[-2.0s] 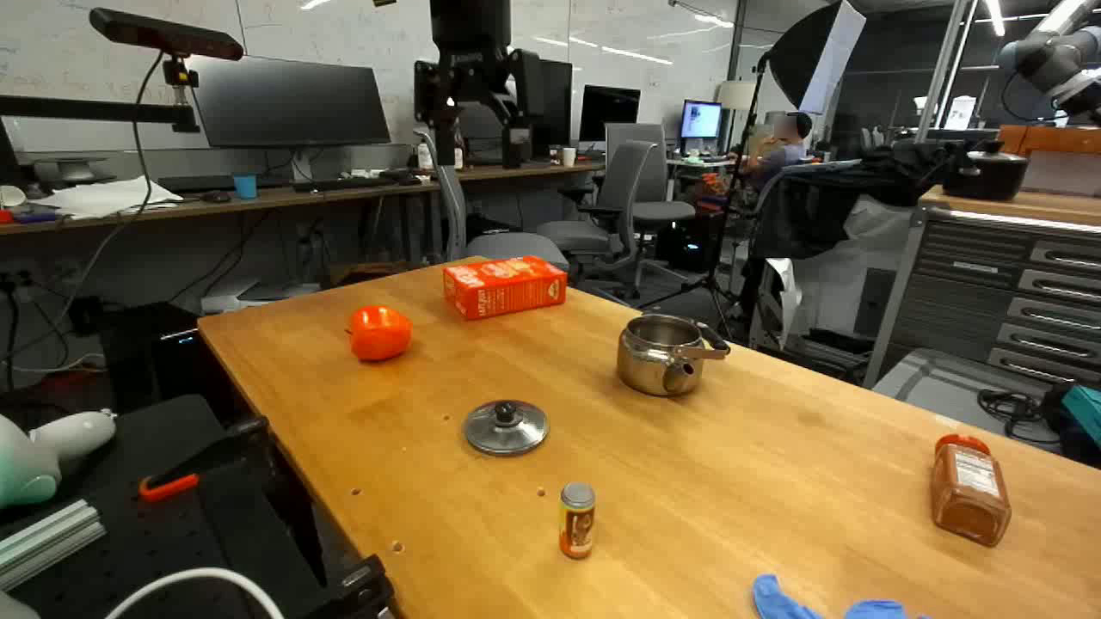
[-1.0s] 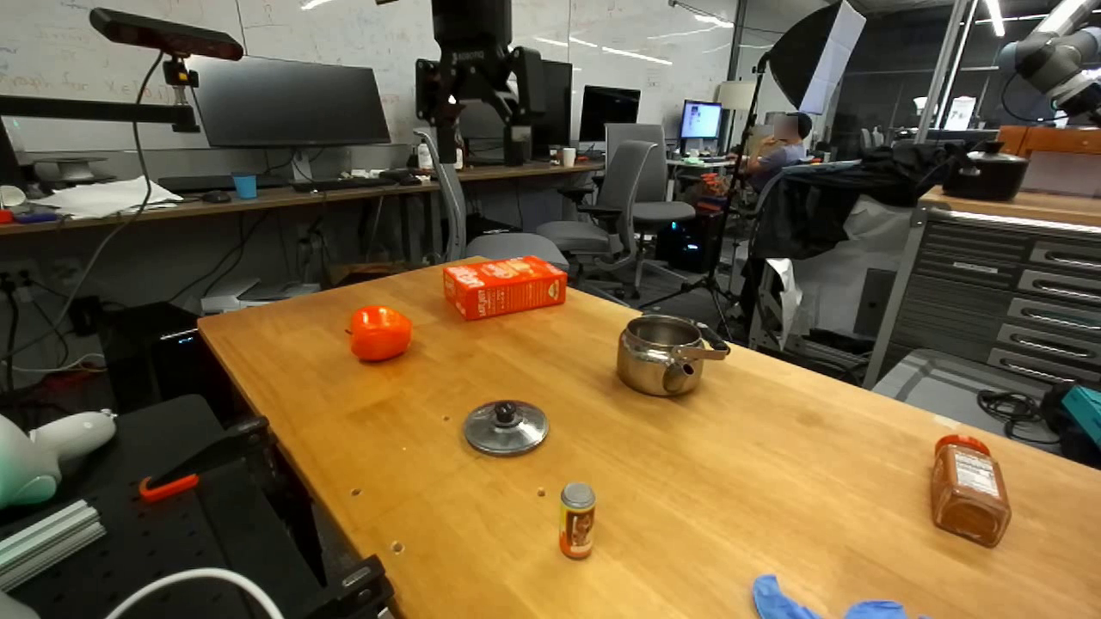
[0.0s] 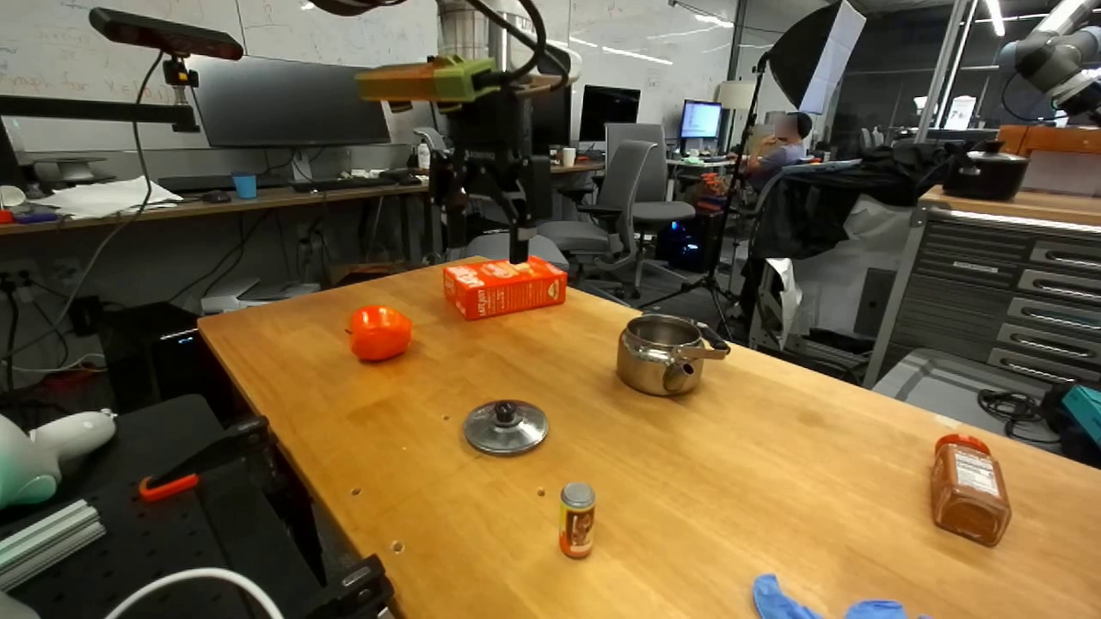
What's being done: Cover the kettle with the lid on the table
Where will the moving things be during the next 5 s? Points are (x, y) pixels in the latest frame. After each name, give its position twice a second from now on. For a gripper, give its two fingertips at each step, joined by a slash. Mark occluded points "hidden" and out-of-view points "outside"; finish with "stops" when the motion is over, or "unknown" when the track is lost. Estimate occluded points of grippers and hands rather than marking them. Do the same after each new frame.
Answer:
metal lid with black knob: (506, 426) (506, 426) (506, 426) (506, 426) (506, 426) (504, 425) (501, 423) (514, 410) (536, 370) (556, 323) (575, 277)
gripper: (518, 263)/(459, 250) (532, 323)/(471, 304) (543, 367)/(477, 345) (539, 394)/(471, 374) (530, 413)/(461, 396) (513, 420)/(476, 411) (509, 417)/(488, 412) (517, 408)/(496, 403) (547, 365)/(526, 361) (566, 317)/(545, 313) (583, 271)/(563, 268)

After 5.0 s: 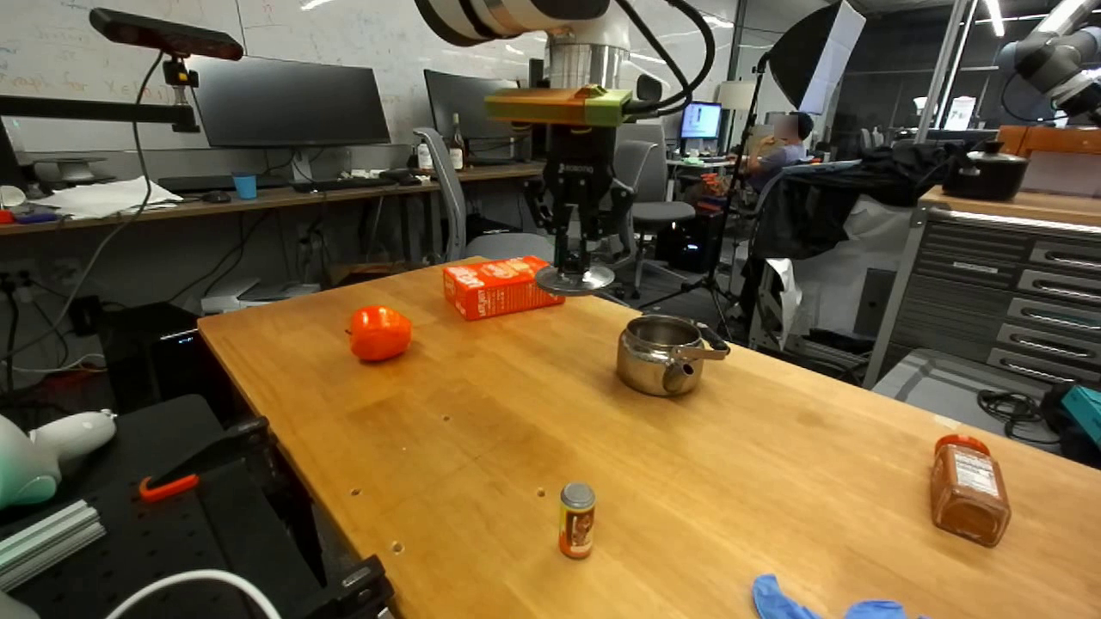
metal lid with black knob: (575, 277) (600, 269) (624, 261) (645, 284) (649, 311) (654, 309) (661, 316) (656, 323) stops
gripper: (583, 271)/(563, 268) (611, 251)/(592, 248) (633, 256)/(615, 253) (655, 280)/(637, 276) (656, 306)/(639, 301) (662, 303)/(645, 297) (668, 311)/(652, 306) (661, 320)/(644, 314) stops

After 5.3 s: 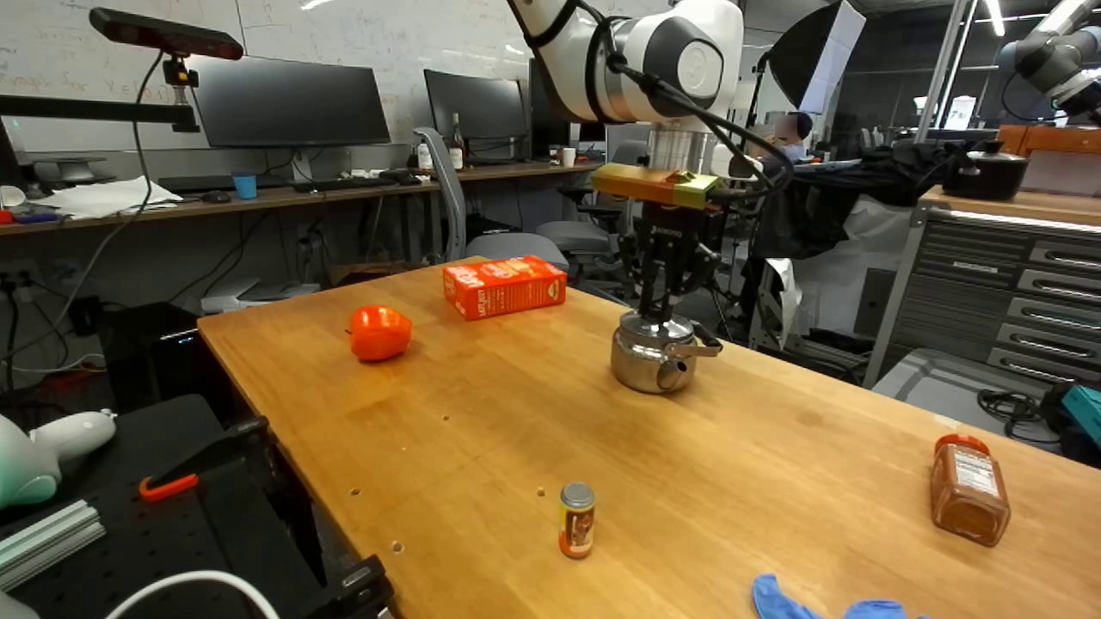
gripper: (665, 321)/(647, 315) (661, 321)/(644, 316) (661, 324)/(644, 319) (660, 325)/(641, 319) (663, 326)/(609, 310) (651, 296)/(587, 279) (626, 268)/(559, 252) (576, 245)/(510, 231) (541, 220)/(475, 213) (526, 196)/(454, 192) (538, 200)/(465, 193)

